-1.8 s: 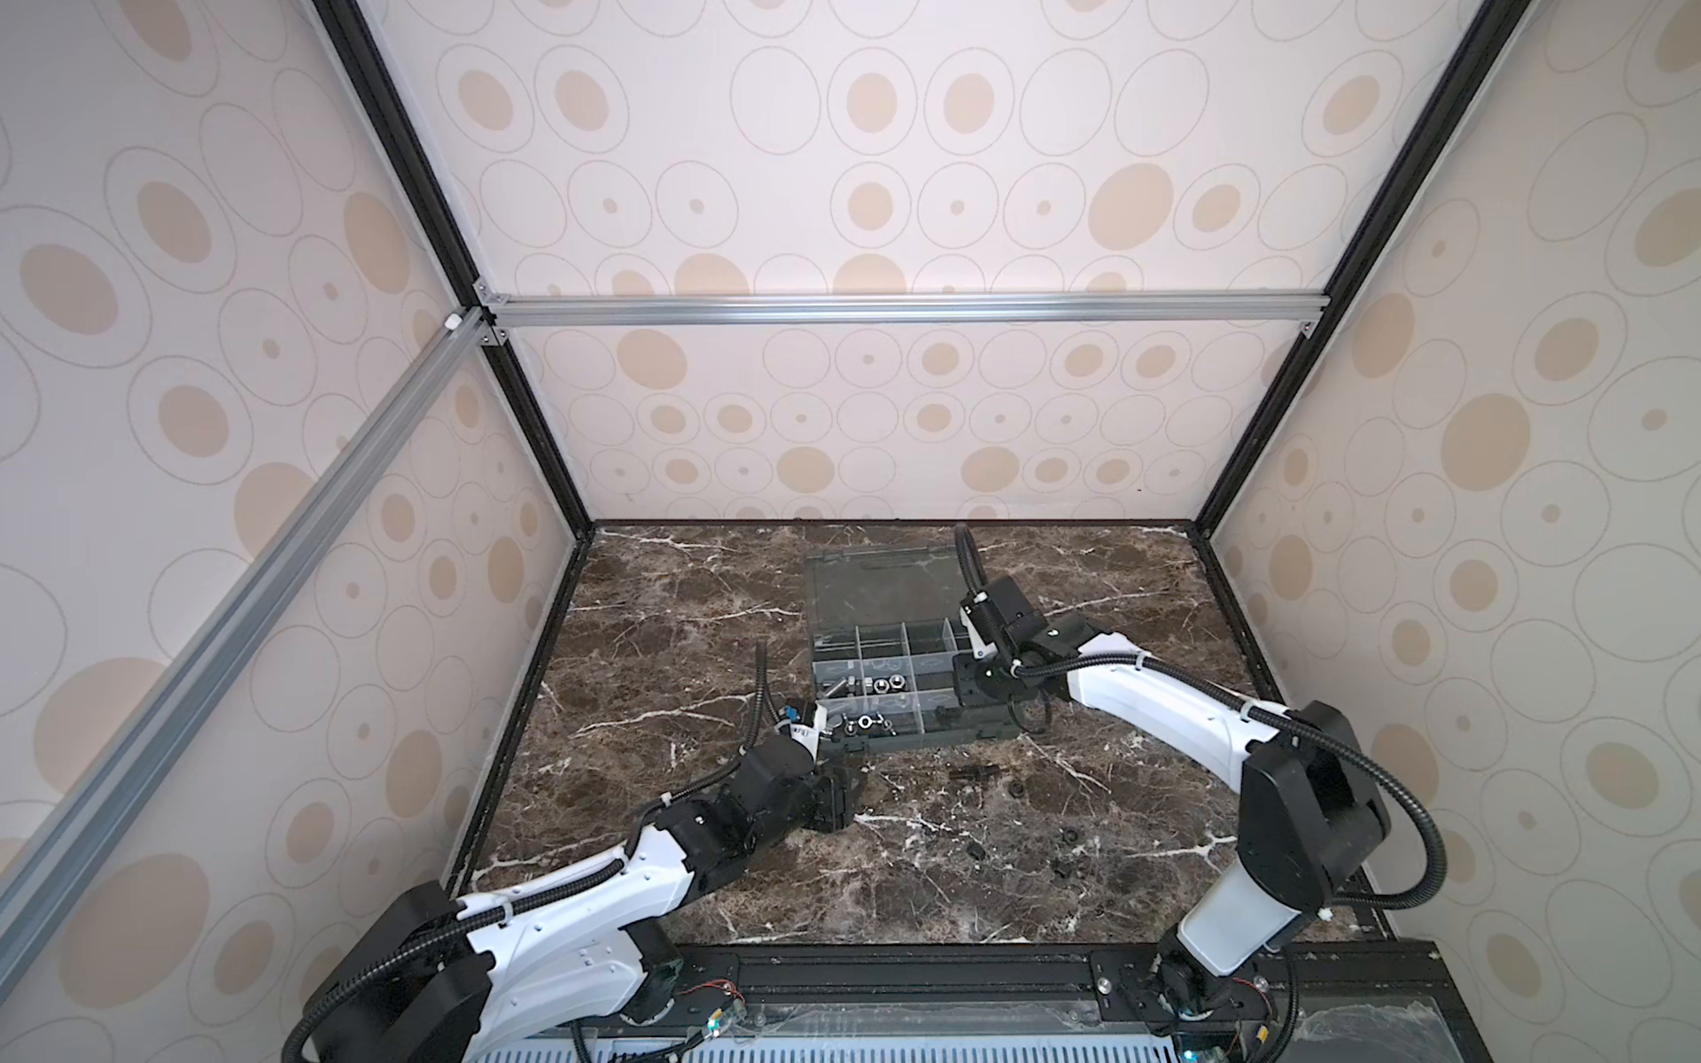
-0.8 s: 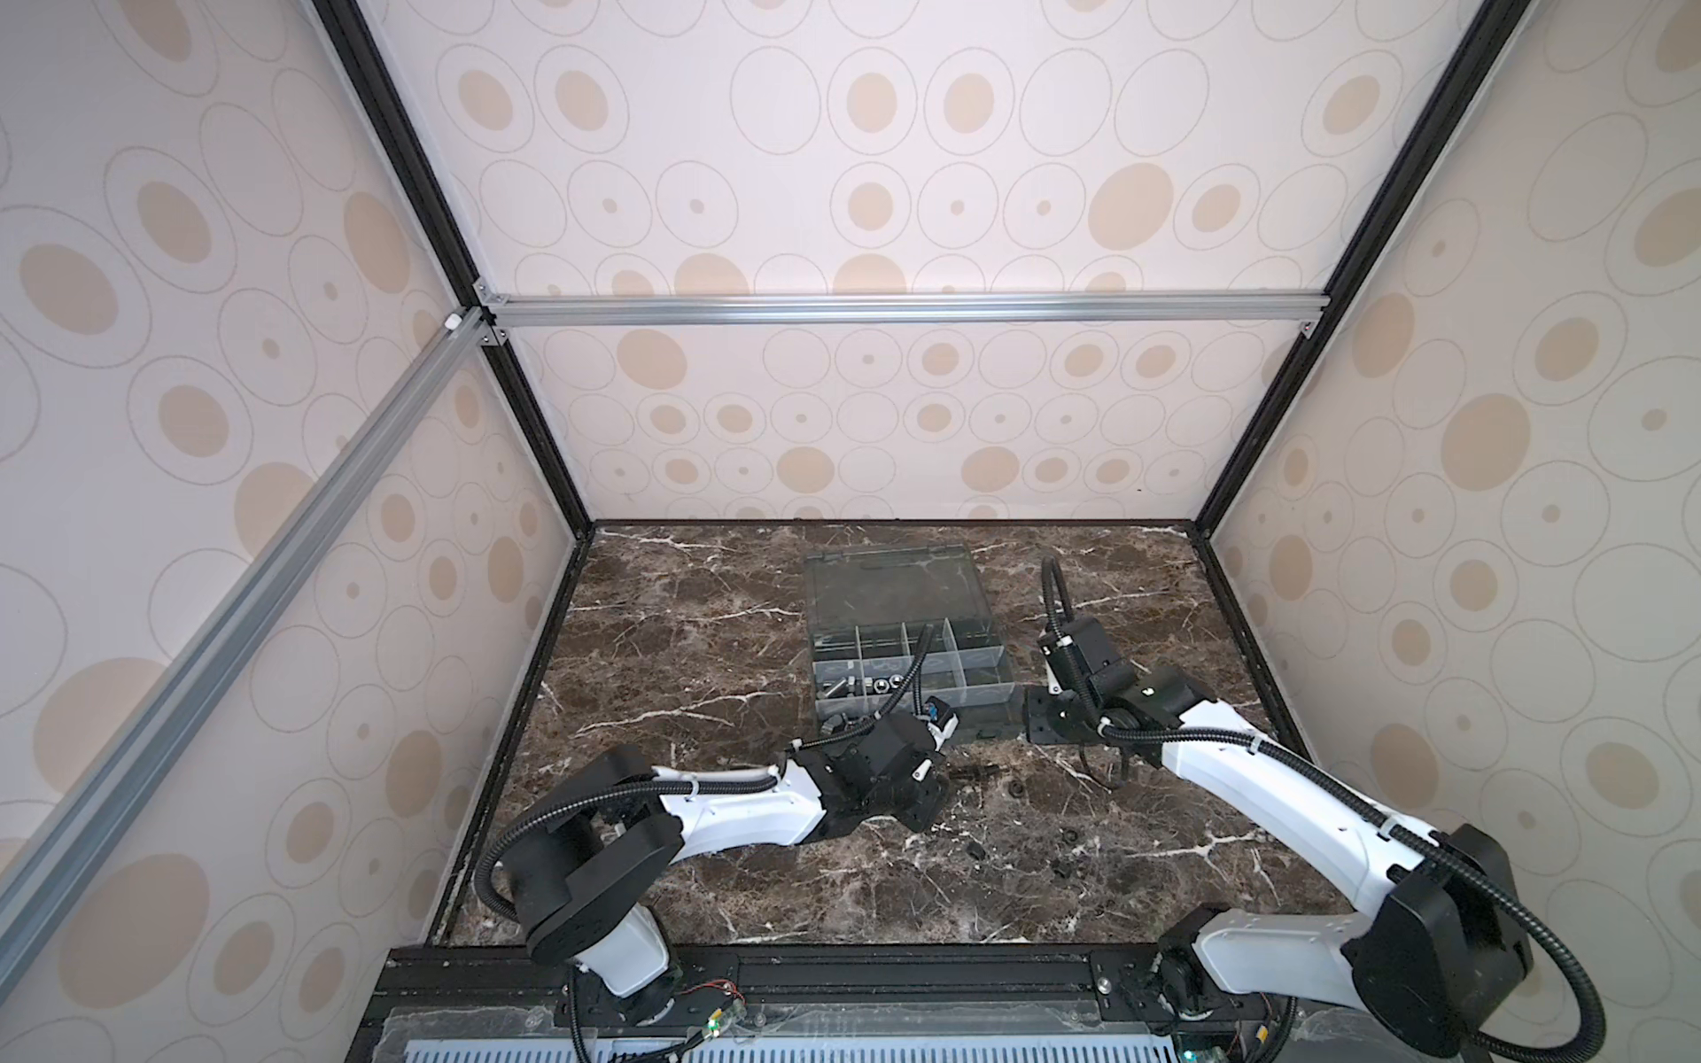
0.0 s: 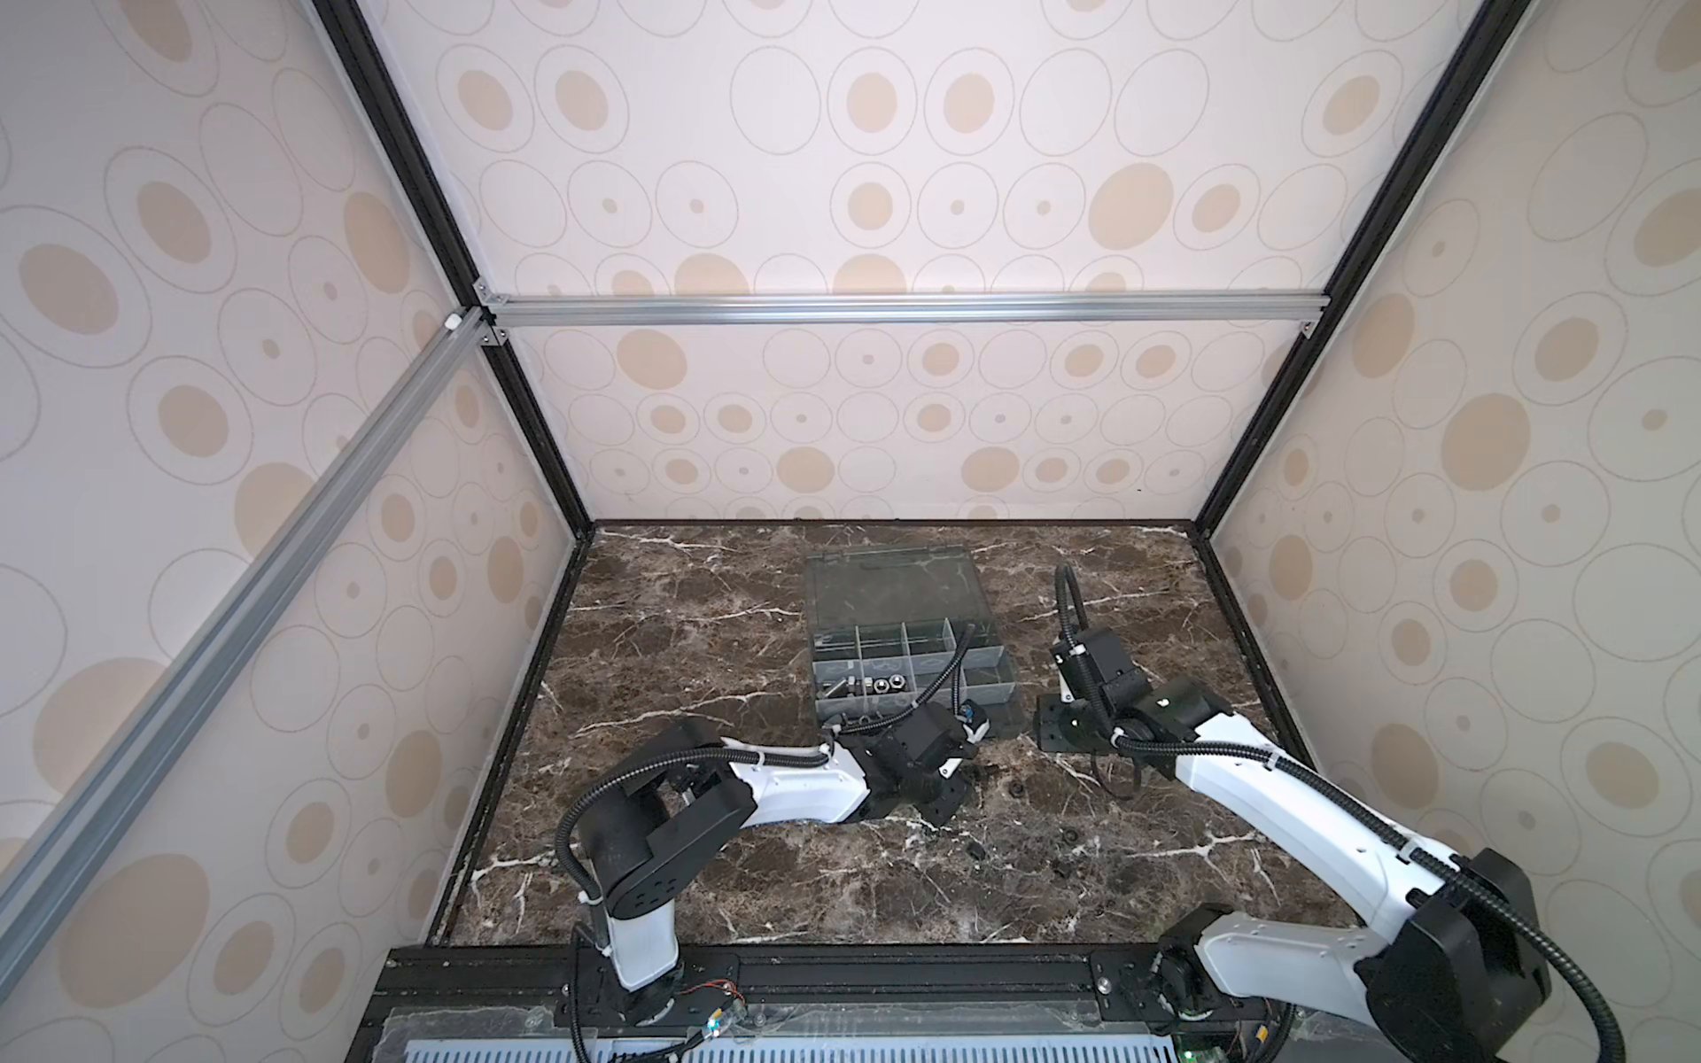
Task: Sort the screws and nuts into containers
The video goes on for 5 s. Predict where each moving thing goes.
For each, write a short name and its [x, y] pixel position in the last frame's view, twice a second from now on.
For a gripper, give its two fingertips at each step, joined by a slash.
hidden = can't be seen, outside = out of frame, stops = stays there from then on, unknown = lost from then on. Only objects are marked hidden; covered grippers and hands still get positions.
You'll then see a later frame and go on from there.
black bolt: [967, 773] hidden hidden hidden hidden hidden hidden hidden hidden [949, 715] [949, 715]
robot's left gripper: [946, 777]/[971, 797] [950, 781]/[973, 801] [958, 776]/[979, 797] [961, 772]/[978, 791] [966, 782]/[972, 789] [961, 789]/[964, 793] [967, 703]/[971, 706] [948, 703]/[962, 714] [929, 703]/[948, 716] [883, 717]/[904, 728] [852, 737]/[875, 747]
robot's right gripper: [1036, 722]/[1061, 723] [1039, 724]/[1063, 725] [1047, 723]/[1072, 724] [1050, 725]/[1075, 727] [1051, 727]/[1076, 728] [1052, 726]/[1077, 728] [1056, 725]/[1081, 727] [1057, 727]/[1083, 729] [1054, 733]/[1080, 735] [1031, 758]/[1060, 758] [1001, 774]/[1032, 772]

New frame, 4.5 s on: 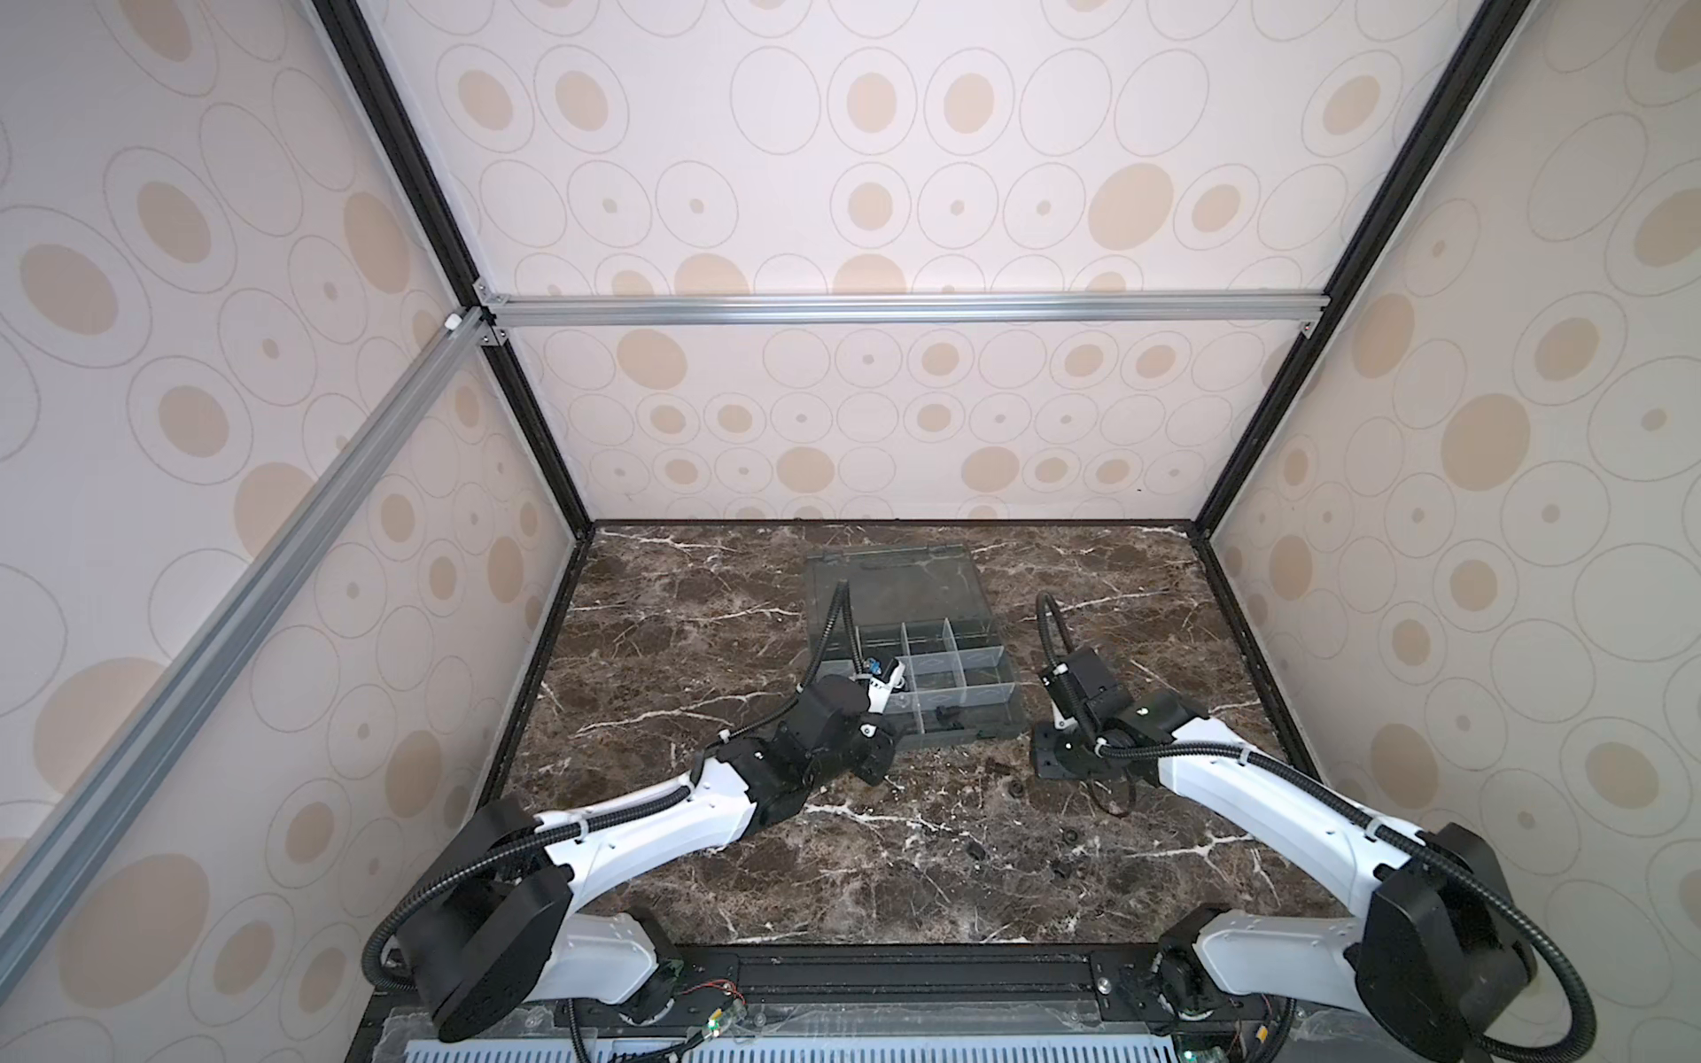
robot's left gripper: [883, 717]/[904, 728] [852, 737]/[875, 747] [842, 746]/[865, 755] [837, 753]/[861, 761] stops
robot's right gripper: [1031, 758]/[1060, 758] [1001, 774]/[1032, 772] [985, 764]/[1017, 765] [983, 765]/[1014, 766] [984, 767]/[1010, 768] [986, 766]/[1007, 767] [975, 718]/[995, 717] [957, 705]/[976, 703] [958, 707]/[981, 705] [956, 707]/[983, 705] [968, 701]/[996, 698]

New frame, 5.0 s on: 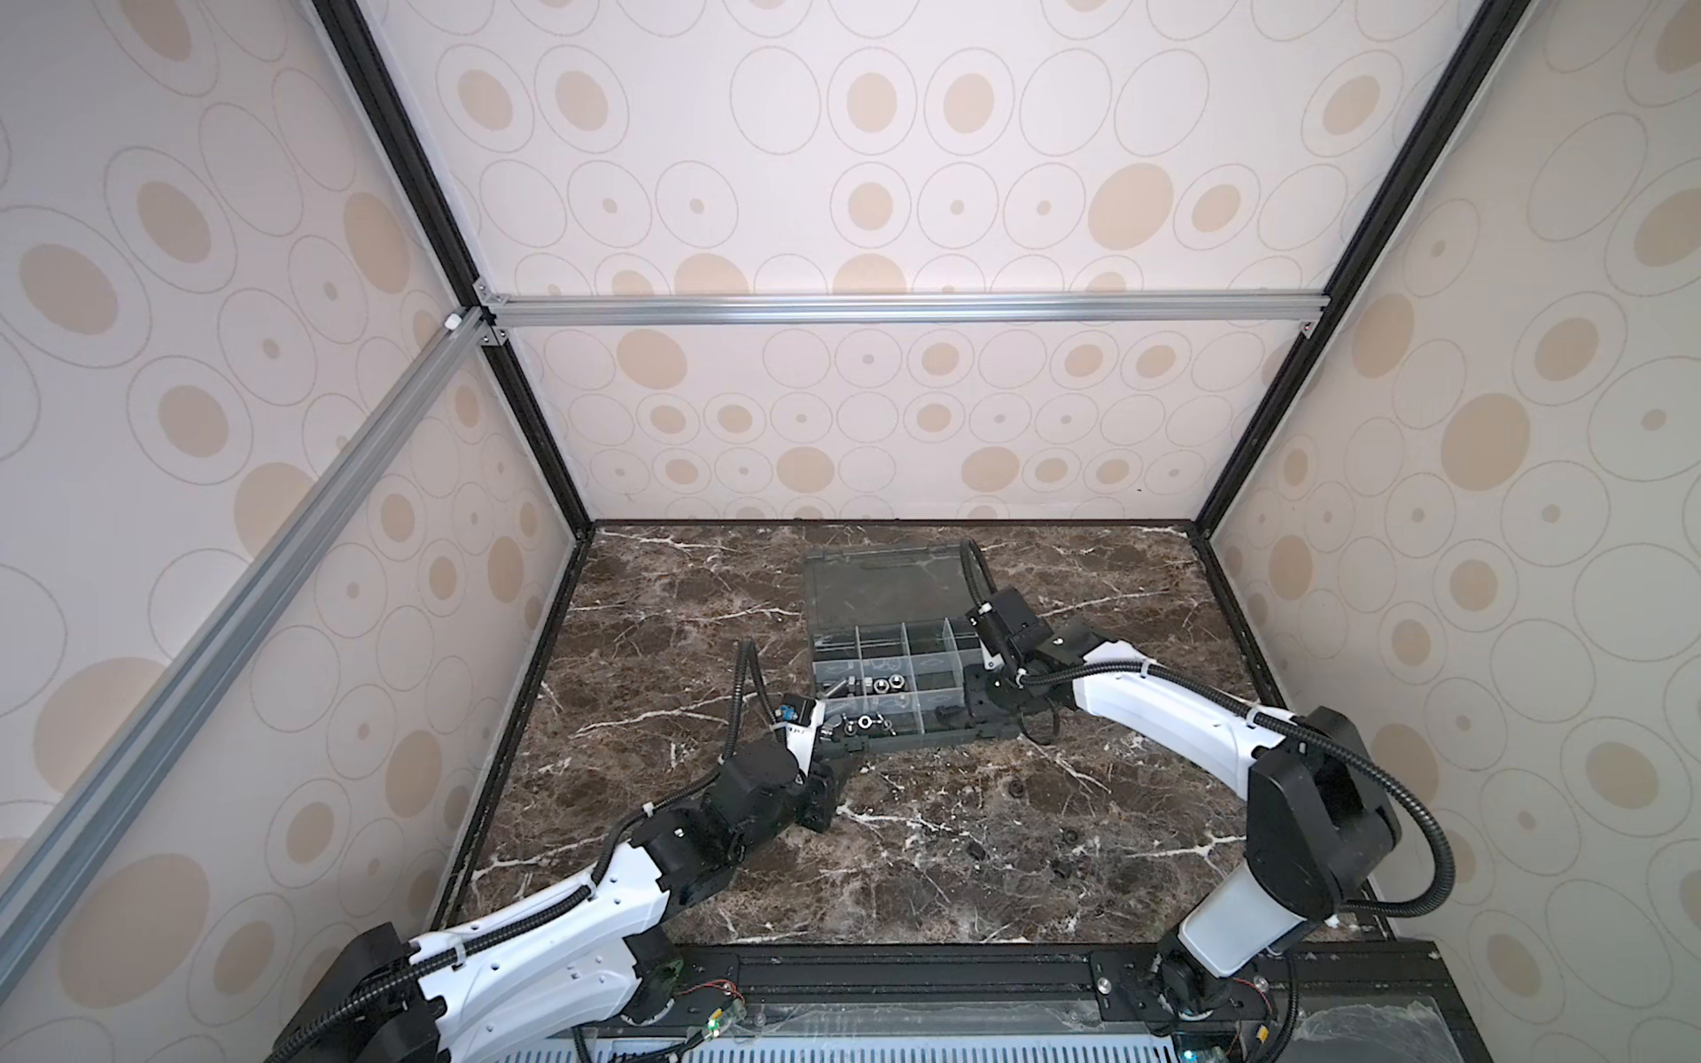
robot's left gripper: [827, 758]/[851, 765] [830, 765]/[854, 772] [844, 778]/[868, 786] [909, 807]/[933, 822] [960, 840]/[984, 859] [970, 848]/[994, 868] [978, 850]/[992, 865] [981, 851]/[992, 861] [978, 829]/[988, 838] [950, 677]/[961, 682] [940, 658]/[951, 663]
robot's right gripper: [968, 701]/[996, 698] [996, 712]/[1026, 710] [1017, 737]/[1047, 737] [1023, 746]/[1054, 747] [1026, 748]/[1057, 749] [1029, 748]/[1060, 749] [1032, 745]/[1064, 747] [1033, 744]/[1065, 746] [1036, 743]/[1068, 745] stops

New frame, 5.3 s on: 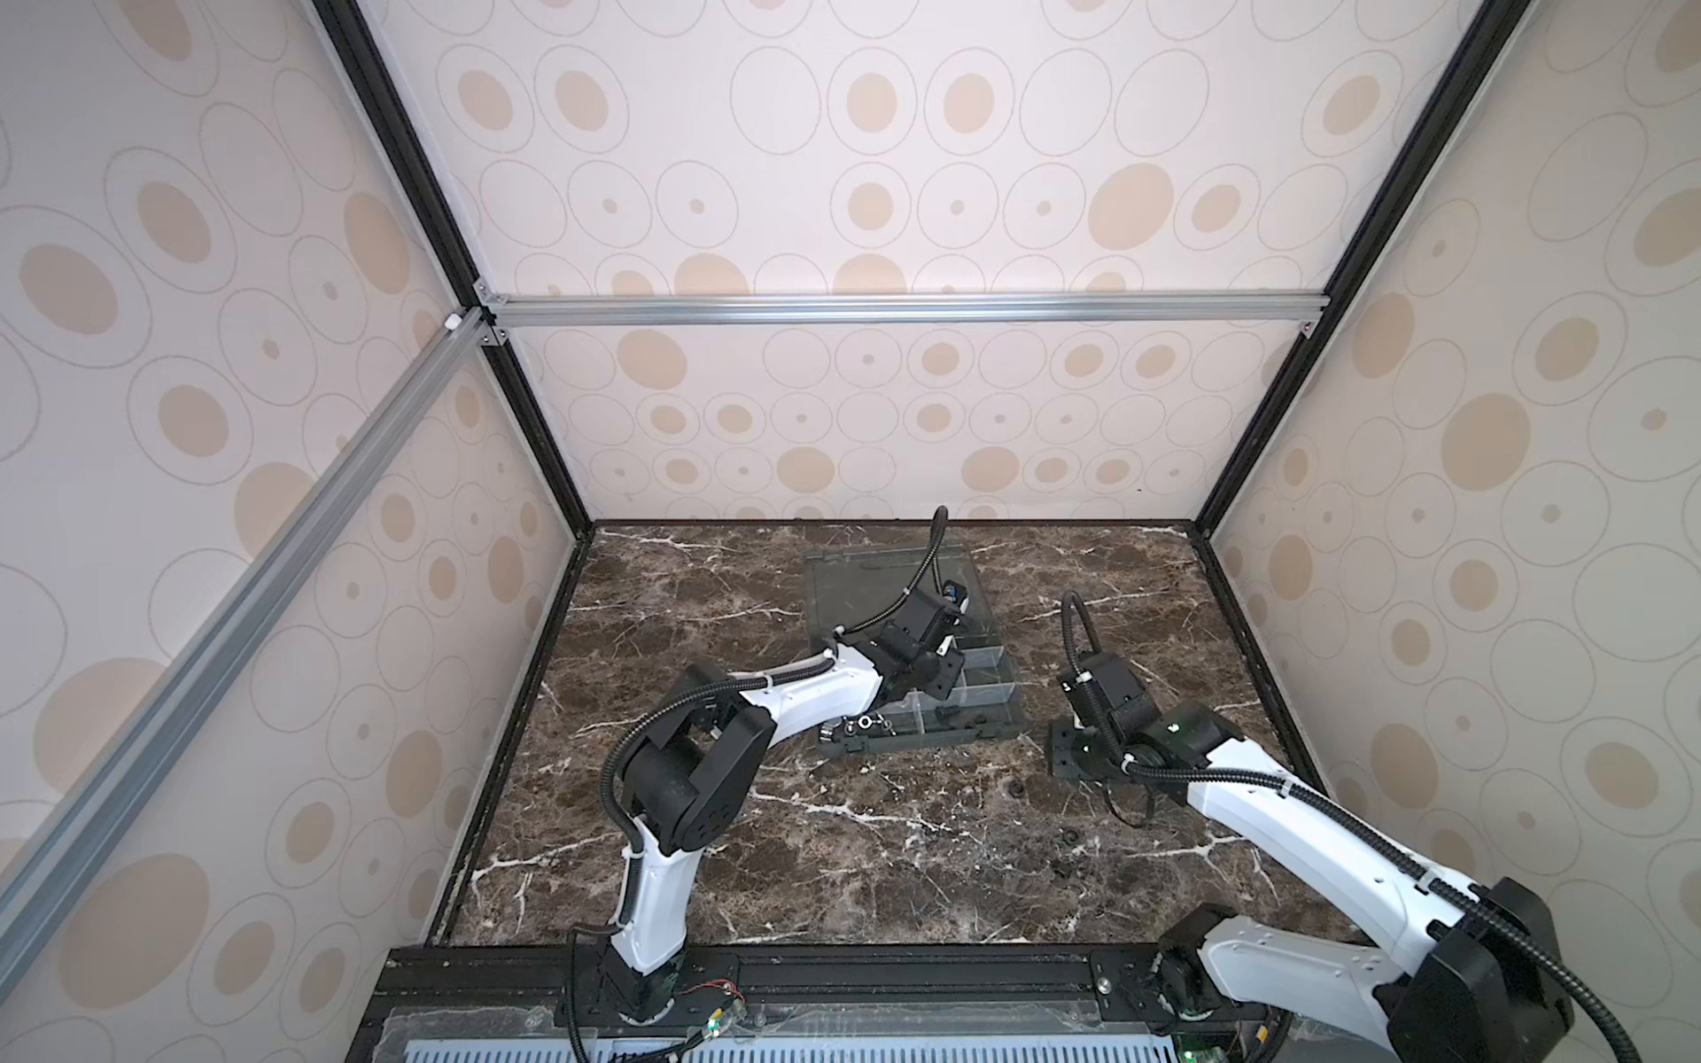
robot's left gripper: [930, 654]/[955, 664] [912, 656]/[942, 666] [859, 696]/[892, 705] [826, 731]/[860, 738] [813, 748]/[848, 752] stops
robot's right gripper: [1047, 749]/[1079, 752] [1044, 754]/[1076, 757] [1027, 771]/[1058, 772] [1009, 780]/[1037, 775] [1003, 786]/[1027, 780] [1008, 790]/[1030, 784] [1009, 794]/[1026, 787] [1011, 791]/[1022, 787] [988, 740]/[999, 737] [938, 678]/[949, 676] [930, 677]/[942, 674]

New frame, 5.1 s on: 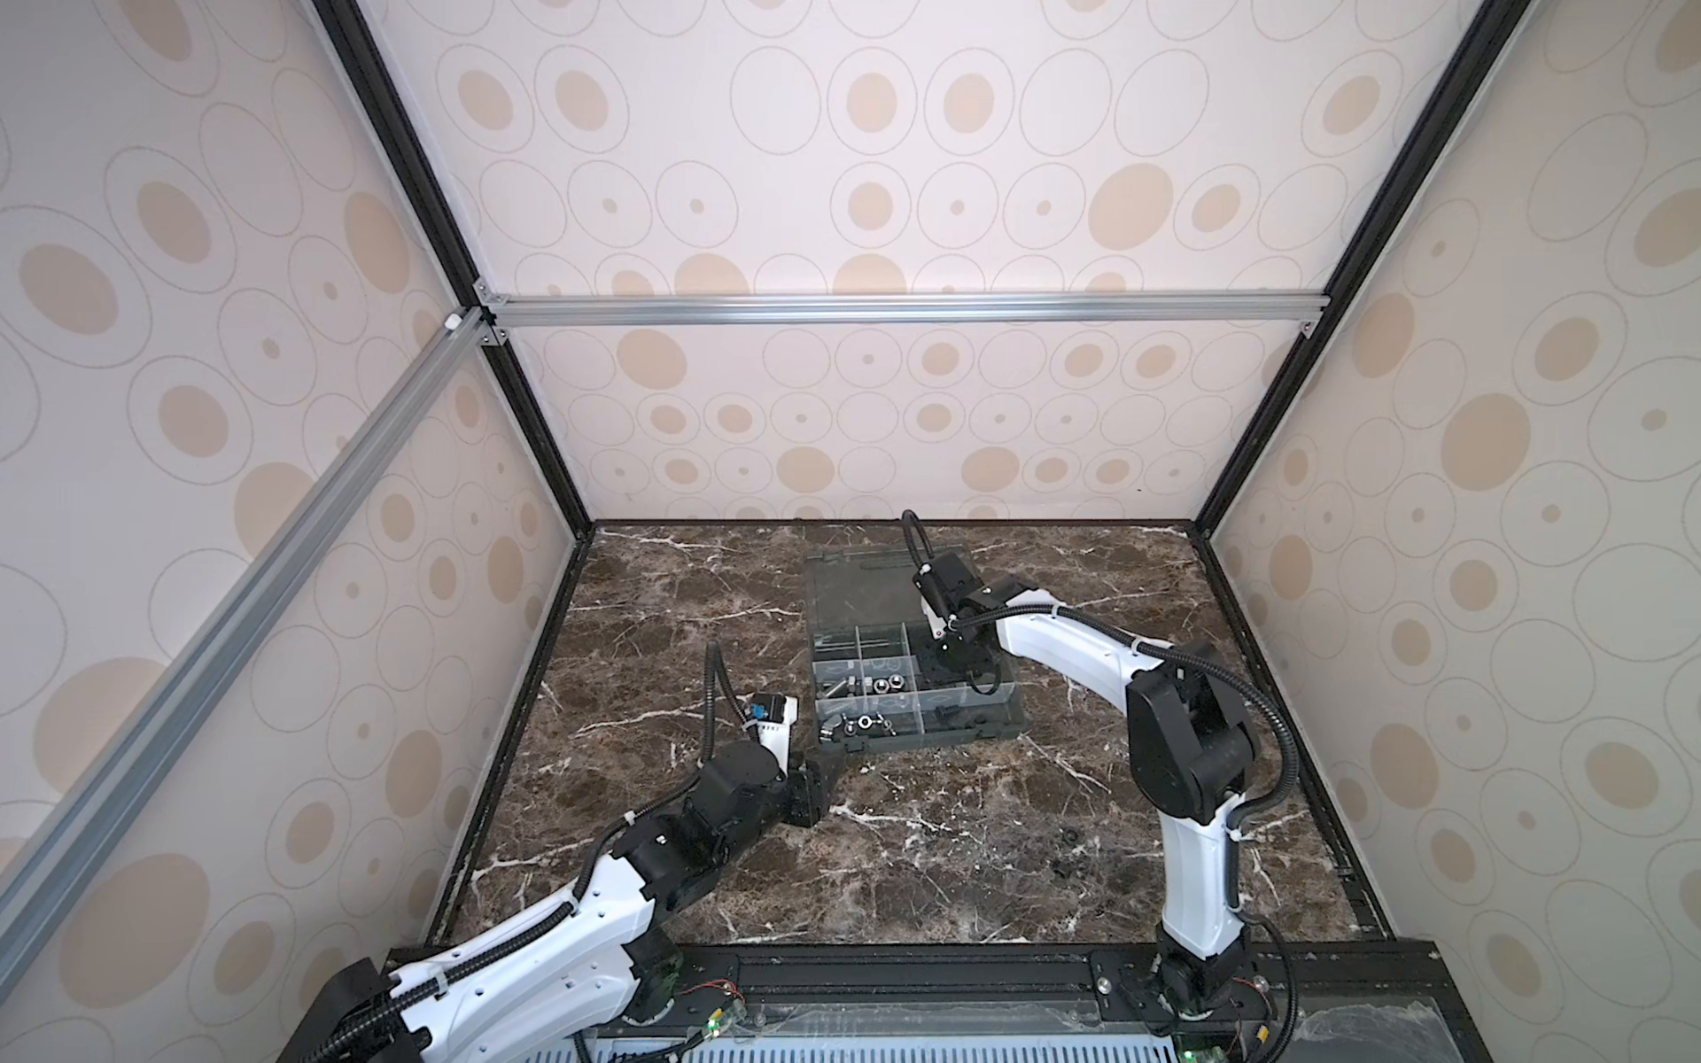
robot's left gripper: [807, 760]/[841, 762] [808, 763]/[841, 765] [809, 766]/[842, 768] [816, 776]/[849, 779] [875, 792]/[909, 805] [946, 821]/[978, 845] [985, 836]/[1014, 865] [1002, 843]/[1030, 874] [1029, 855]/[1056, 887] [1046, 860]/[1070, 889] [1060, 864]/[1074, 881]
robot's right gripper: [929, 677]/[943, 674] [925, 679]/[946, 676] [941, 679]/[963, 674] [979, 691]/[1003, 689] [1017, 707]/[1042, 706] [1047, 726]/[1073, 728] [1065, 735]/[1092, 739] [1078, 742]/[1106, 748] [1095, 743]/[1124, 751] [1108, 743]/[1137, 753] [1118, 745]/[1146, 756]

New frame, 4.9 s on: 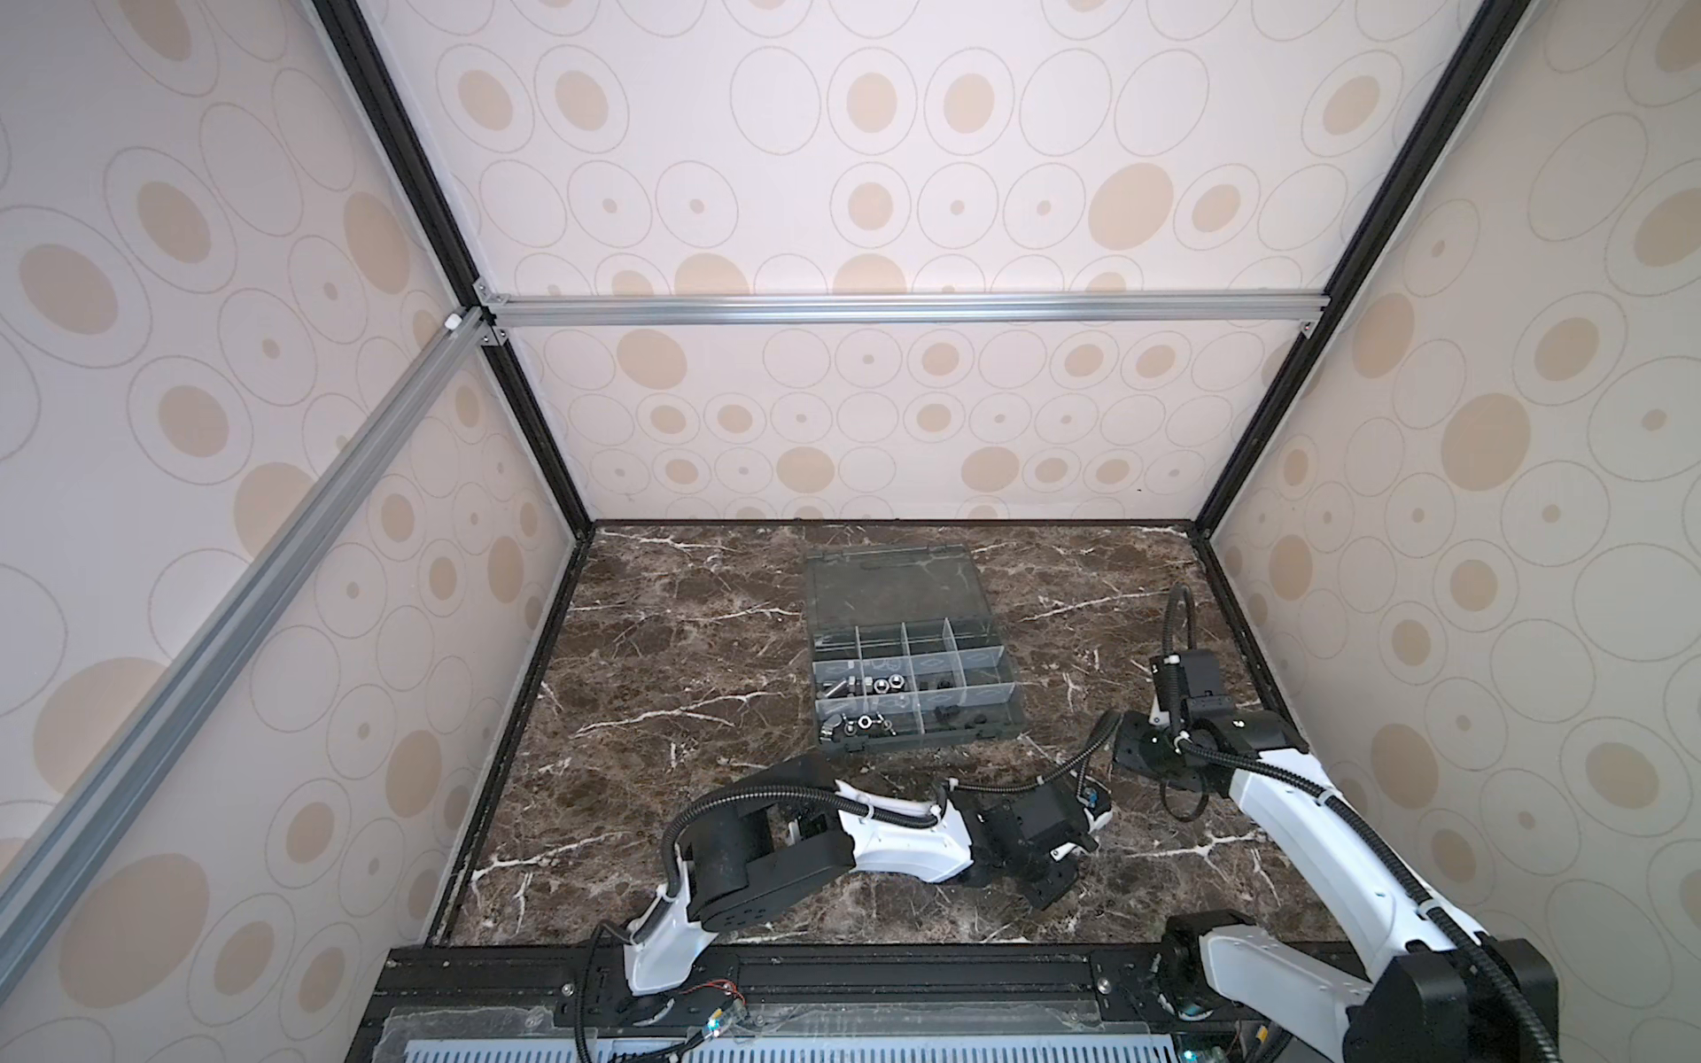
robot's left gripper: [1059, 863]/[1075, 882] [1062, 865]/[1071, 877] [1049, 864]/[1059, 875] [1040, 866]/[1055, 885] [1041, 875]/[1051, 889] [1042, 876]/[1047, 884] [1030, 860]/[1035, 865] [968, 688]/[973, 691] [935, 666]/[943, 670] [928, 661]/[944, 668] [897, 674]/[915, 680]

